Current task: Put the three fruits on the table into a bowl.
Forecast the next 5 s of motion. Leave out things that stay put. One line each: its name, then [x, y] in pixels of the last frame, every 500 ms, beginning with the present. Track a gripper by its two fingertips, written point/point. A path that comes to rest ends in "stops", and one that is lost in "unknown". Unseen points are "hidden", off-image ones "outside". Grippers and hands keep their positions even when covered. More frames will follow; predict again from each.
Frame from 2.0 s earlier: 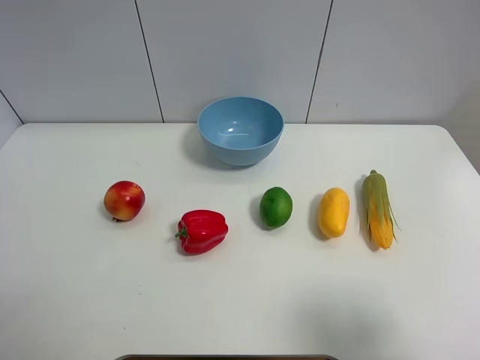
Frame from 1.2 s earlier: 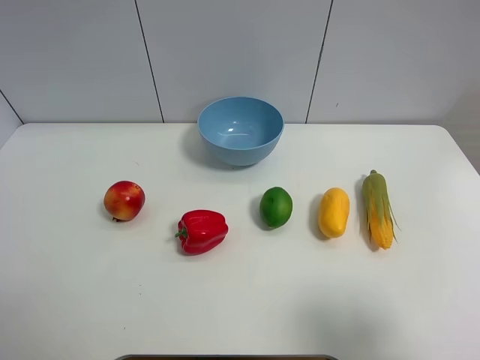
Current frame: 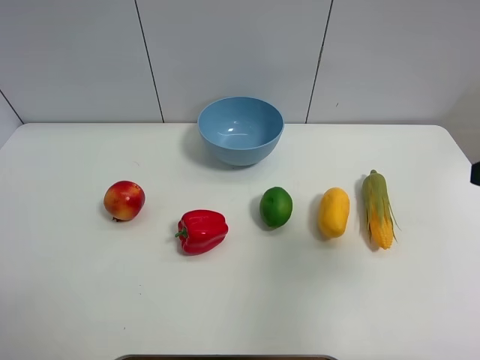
right gripper: [472, 182]/[478, 187] [421, 146]/[478, 148] [369, 164]/[430, 166] [325, 183]/[379, 183] [312, 201]/[363, 204] [307, 211]/[356, 215] [303, 219]/[351, 223] [305, 218]/[350, 223] [311, 221]/[345, 224] [312, 221]/[344, 224] [313, 214]/[346, 217]

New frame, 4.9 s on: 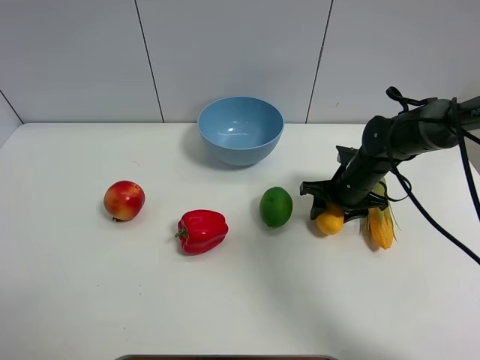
yellow mango: [331, 210] [339, 190] [346, 168] [342, 99] [307, 88] [279, 97] [251, 107] [225, 134] [230, 139] stops
right gripper: [312, 219]/[343, 222] [318, 199]/[352, 202] [322, 177]/[361, 179] [317, 108]/[359, 110] [286, 99]/[323, 97] [261, 108]/[294, 106] [238, 117]/[268, 114] [235, 117]/[266, 117] [237, 122]/[270, 122] [243, 112]/[281, 112] [240, 107]/[283, 105]

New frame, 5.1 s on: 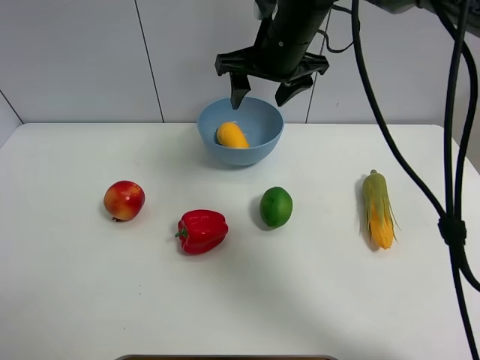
green lime: [276, 207] [276, 207] [276, 207] [276, 207] [276, 207] [276, 207] [276, 207] [276, 207] [275, 207] [274, 208] [273, 197]
right gripper: [235, 108]/[279, 106] [238, 160]/[283, 155] [246, 193]/[294, 186] [249, 208]/[297, 200] [258, 207]/[305, 201] [257, 212]/[302, 206] [251, 218]/[295, 214] [252, 223]/[293, 219] [254, 223]/[291, 220] [257, 223]/[289, 220] [255, 212]/[289, 208]

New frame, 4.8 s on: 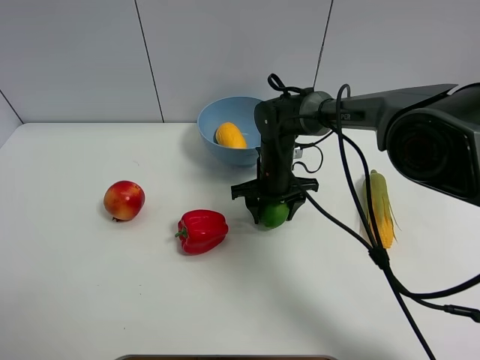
green lime: [274, 208] [271, 174] [268, 140] [266, 106] [264, 111] [256, 128] [251, 137] stops
right gripper: [257, 223]/[289, 220] [253, 188]/[287, 184] [249, 153]/[285, 148] [245, 118]/[282, 112] [247, 122]/[280, 117] [246, 126]/[280, 120] [248, 119]/[285, 112] [269, 74]/[316, 65] outside outside outside

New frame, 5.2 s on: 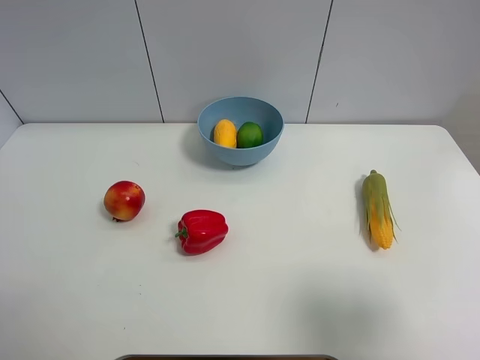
left gripper: outside outside outside outside outside outside [20, 146]/[69, 150] [52, 160]/[105, 160] [81, 186]/[135, 180] [91, 194]/[142, 192] [95, 198]/[143, 199]

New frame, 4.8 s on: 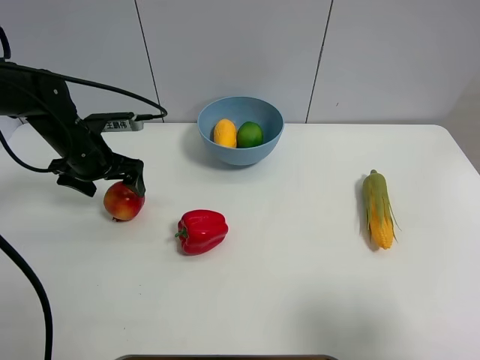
red-yellow pomegranate: [125, 201] [124, 201] [123, 201] [123, 201] [122, 200] [122, 197] [123, 178] [124, 160] [151, 114] [193, 86] [214, 90]
left gripper: [93, 195]/[143, 195] [98, 203]/[145, 207] [103, 209]/[149, 214] [103, 209]/[147, 215] [104, 208]/[146, 216] [104, 204]/[145, 212] [105, 186]/[148, 194] [106, 167]/[151, 175] [133, 121]/[180, 129] [177, 93]/[221, 102] [198, 99]/[238, 106]

